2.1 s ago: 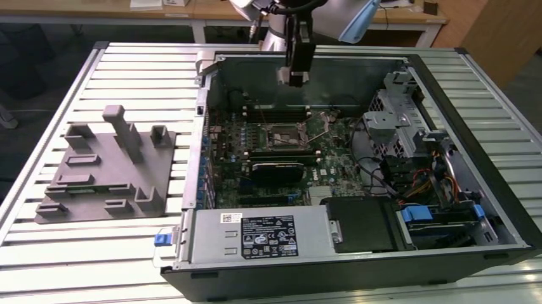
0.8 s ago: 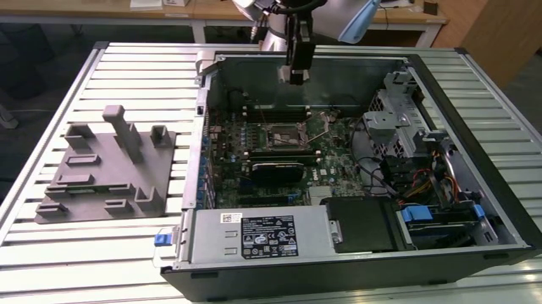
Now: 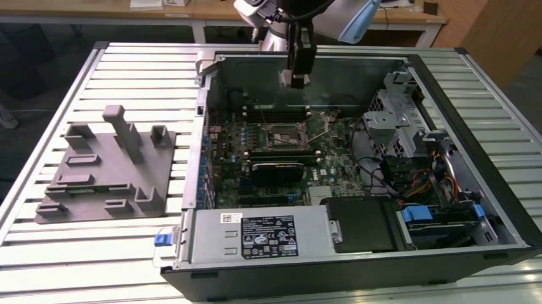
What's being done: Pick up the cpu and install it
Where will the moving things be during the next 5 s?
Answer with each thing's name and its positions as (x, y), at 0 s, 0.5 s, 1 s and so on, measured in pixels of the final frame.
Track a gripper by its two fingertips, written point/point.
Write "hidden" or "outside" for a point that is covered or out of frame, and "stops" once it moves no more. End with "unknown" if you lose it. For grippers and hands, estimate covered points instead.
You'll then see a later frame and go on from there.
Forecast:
square silver CPU chip: (295, 78) (294, 80) (294, 82) (293, 85) (293, 88) (292, 89) (292, 91) (291, 94) (290, 98) (290, 101) (290, 104)
gripper: (295, 92)/(292, 77) (296, 93)/(292, 78) (296, 97)/(291, 81) (295, 100)/(290, 84) (295, 102)/(290, 86) (295, 103)/(290, 87) (294, 105)/(289, 89) (294, 108)/(289, 93) (292, 112)/(289, 96) (292, 115)/(289, 99) (292, 118)/(288, 102)

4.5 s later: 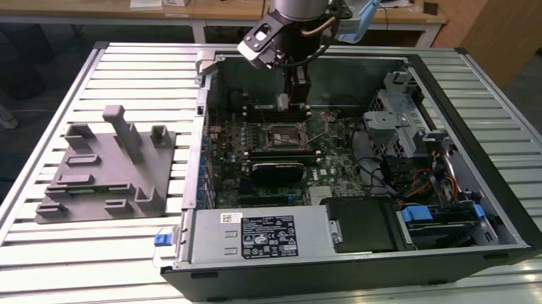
square silver CPU chip: (290, 101) (290, 104) (290, 108) (289, 110) (289, 112) (289, 113) (289, 115) (288, 117) (288, 119) (288, 122) (287, 124)
gripper: (292, 115)/(289, 99) (292, 118)/(288, 102) (291, 121)/(288, 106) (291, 124)/(288, 108) (290, 126)/(287, 110) (290, 127)/(287, 111) (290, 128)/(287, 112) (290, 130)/(287, 114) (289, 132)/(287, 117) (289, 135)/(286, 120) (288, 138)/(286, 123)

